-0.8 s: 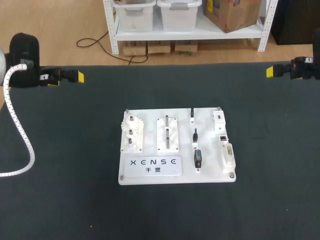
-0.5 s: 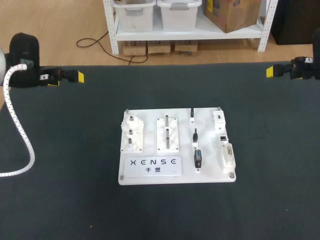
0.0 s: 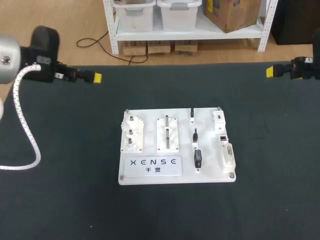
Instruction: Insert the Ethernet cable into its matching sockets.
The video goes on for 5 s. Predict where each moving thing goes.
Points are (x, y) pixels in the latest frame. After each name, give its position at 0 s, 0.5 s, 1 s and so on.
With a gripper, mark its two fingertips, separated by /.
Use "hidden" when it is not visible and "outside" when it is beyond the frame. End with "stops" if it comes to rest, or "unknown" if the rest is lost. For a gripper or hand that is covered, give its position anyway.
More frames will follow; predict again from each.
robot's left gripper: (78, 73)/(99, 79) (112, 83)/(123, 103) (121, 100)/(125, 125) (123, 112)/(127, 137) stops
robot's right gripper: (268, 74)/(291, 76) (268, 74)/(291, 76) (268, 74)/(291, 76) (268, 74)/(291, 76) (254, 76)/(277, 77) (210, 100)/(238, 101) (186, 127)/(216, 125) (184, 135)/(214, 132) (188, 138)/(209, 135) (192, 139)/(201, 138) (192, 138)/(200, 137)

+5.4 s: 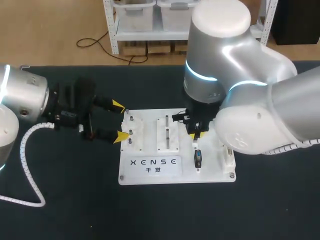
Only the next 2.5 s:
black Ethernet plug: (197, 134) (214, 126) (225, 128) (225, 130) stops
robot's right gripper: (195, 136)/(199, 136) (213, 129)/(218, 129) (224, 131)/(228, 130) (223, 133)/(227, 133) stops

